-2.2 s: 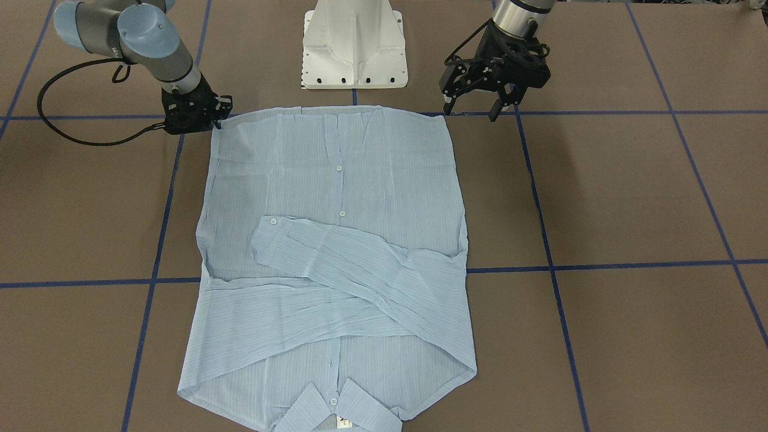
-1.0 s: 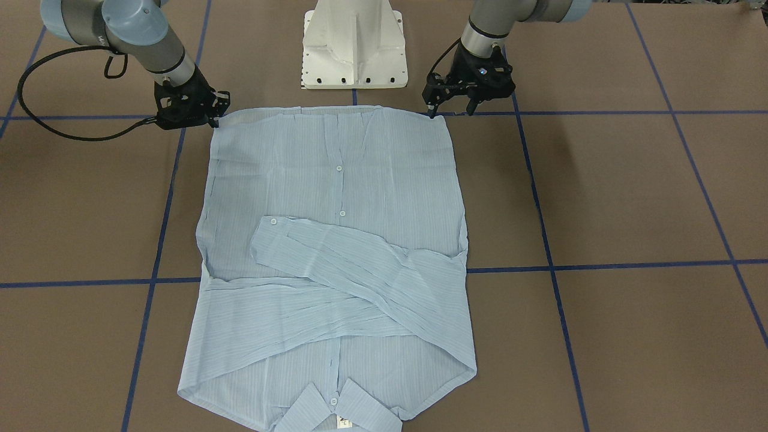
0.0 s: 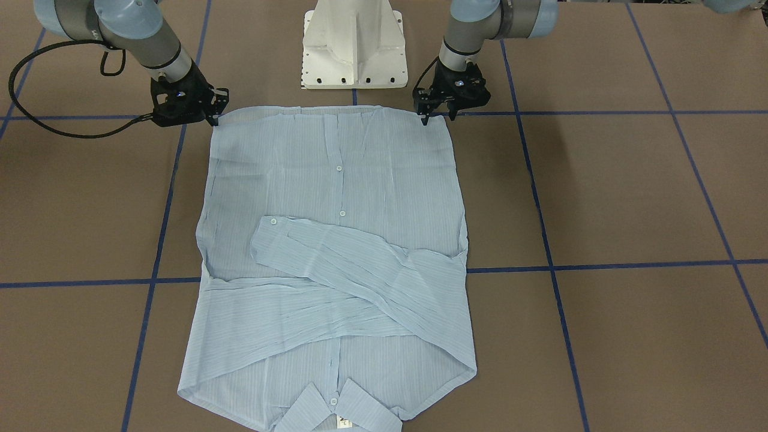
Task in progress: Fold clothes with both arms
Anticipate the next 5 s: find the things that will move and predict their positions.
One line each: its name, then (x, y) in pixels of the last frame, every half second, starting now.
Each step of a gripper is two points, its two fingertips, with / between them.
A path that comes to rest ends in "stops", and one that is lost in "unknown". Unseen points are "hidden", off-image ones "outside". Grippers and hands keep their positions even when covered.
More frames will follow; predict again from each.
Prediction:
light blue button-up shirt: (332, 270) (332, 270) (332, 269) (332, 269) (332, 267) (332, 261) (332, 237) (333, 248) (334, 259) (335, 273) (335, 286)
robot's left gripper: (449, 119)/(424, 123) (443, 123)/(430, 125) (434, 121)/(434, 121) (431, 111)/(431, 111) (446, 112)/(445, 112) (446, 88)/(446, 88) (442, 64)/(442, 64) (440, 61)/(440, 61) (459, 108)/(459, 108) (480, 151)/(479, 151) (479, 188)/(479, 188)
robot's right gripper: (216, 124)/(216, 124) (216, 124)/(216, 124) (216, 124)/(216, 124) (216, 123)/(216, 123) (211, 123)/(211, 123) (206, 99)/(206, 99) (202, 59)/(202, 59) (202, 68)/(202, 68) (194, 116)/(194, 116) (186, 167)/(186, 167) (177, 220)/(177, 220)

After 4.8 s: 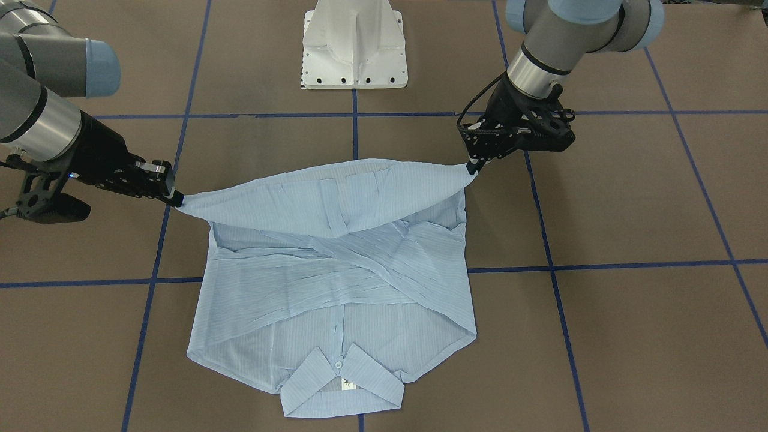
light blue button-up shirt: (335, 282) (335, 291) (336, 300) stops
robot's left gripper: (471, 172)/(471, 172) (491, 223)/(491, 223) (490, 272)/(490, 272) (493, 301)/(493, 301) (499, 312)/(499, 312) (499, 315)/(497, 315) (516, 313)/(489, 317) (521, 306)/(486, 311) stops
robot's right gripper: (181, 202)/(181, 202) (171, 248)/(171, 248) (174, 290)/(174, 290) (172, 314)/(172, 314) (176, 319)/(175, 319) (187, 324)/(187, 324) (198, 324)/(166, 319) (216, 272)/(172, 270) (221, 247)/(180, 246) (224, 244)/(192, 244) (215, 244)/(201, 244)

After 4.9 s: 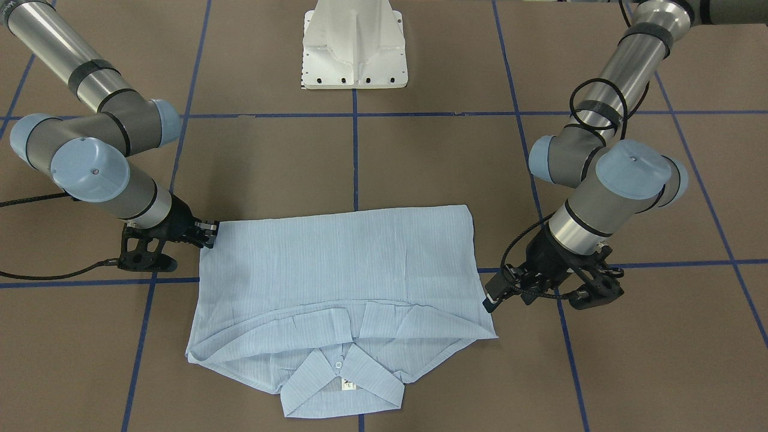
light blue button-up shirt: (338, 301) (338, 301) (337, 301) (335, 300) (333, 298) (332, 298) (332, 298) (332, 298) (308, 279) (282, 245) (259, 199)
robot's left gripper: (522, 302)/(487, 308) (522, 302)/(487, 308) (521, 301)/(486, 307) (522, 299)/(487, 305) (523, 299)/(489, 305) (524, 298)/(489, 304) (524, 297)/(490, 303) (526, 296)/(492, 303) (526, 295)/(492, 301) (530, 289)/(496, 294) (531, 289)/(497, 293)
robot's right gripper: (217, 244)/(198, 244) (205, 243)/(205, 243) (197, 230)/(197, 230) (194, 213)/(194, 213) (215, 213)/(197, 215) (228, 214)/(188, 217) (230, 220)/(201, 222) (213, 223)/(212, 223) (194, 202)/(194, 202) (170, 143)/(169, 143) (177, 69)/(177, 69)

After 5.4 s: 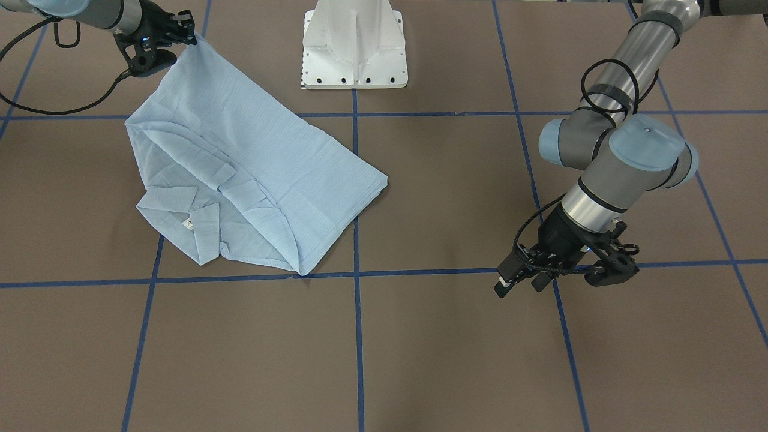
robot's left gripper: (533, 289)/(498, 293) (533, 288)/(499, 292) (496, 265)/(463, 269) (433, 202)/(401, 212) (400, 170)/(370, 183) (391, 175)/(363, 189) (386, 180)/(357, 195) (391, 179)/(362, 195) stops
robot's right gripper: (195, 41)/(195, 41) (208, 42)/(192, 52) (191, 83)/(155, 103) (165, 119)/(125, 135) (160, 134)/(118, 148) stops

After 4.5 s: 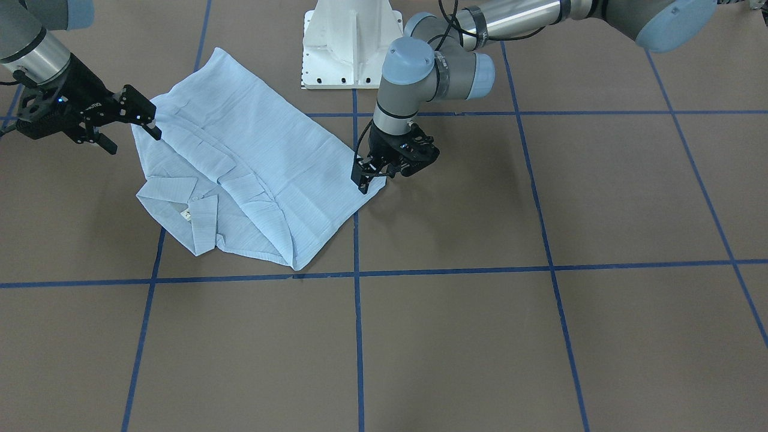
light blue button-up shirt: (245, 167) (245, 167) (245, 167) (251, 172) (262, 182) (277, 197) (298, 223) (320, 249) (324, 255) stops
robot's left gripper: (388, 177)/(363, 192) (386, 178)/(364, 190) (371, 180)/(369, 181) (373, 179)/(373, 179) (383, 203)/(382, 203) (402, 254)/(401, 254) (416, 318)/(416, 318) (411, 347)/(410, 347) (413, 355)/(412, 356) (424, 349)/(404, 359) (443, 326)/(408, 342)
robot's right gripper: (159, 138)/(118, 152) (158, 139)/(117, 151) (158, 139)/(116, 152) (157, 138)/(116, 151) (153, 140)/(111, 152) (151, 141)/(109, 153) (148, 142)/(106, 154) (139, 142)/(97, 155) (139, 142)/(96, 156) (141, 144)/(98, 157) (172, 144)/(129, 160)

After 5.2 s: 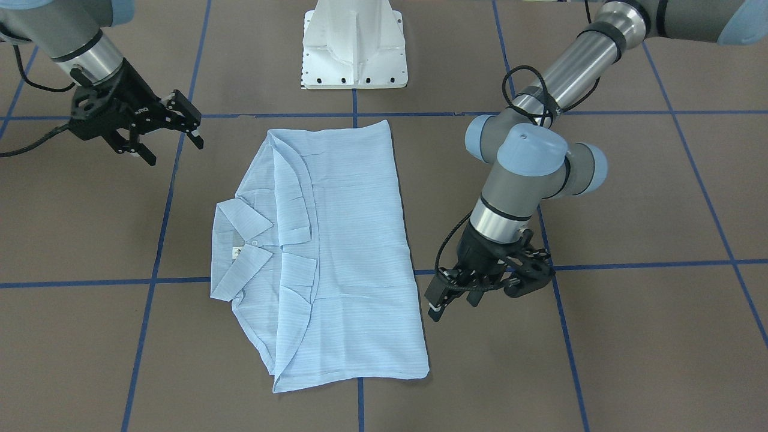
robot's left gripper: (465, 307)/(430, 321) (514, 251)/(481, 258) (522, 218)/(488, 226) (518, 217)/(484, 224) (517, 216)/(482, 223) (516, 216)/(481, 223) (513, 215)/(479, 221) (508, 211)/(473, 217) stops
robot's right gripper: (199, 148)/(156, 163) (272, 144)/(227, 155) (298, 144)/(257, 154) (300, 149)/(262, 160) (301, 152)/(264, 163) (299, 152)/(263, 163) (295, 153)/(259, 164) (271, 166)/(234, 177) (219, 172)/(178, 183) (253, 174)/(210, 189) (308, 211)/(269, 229)

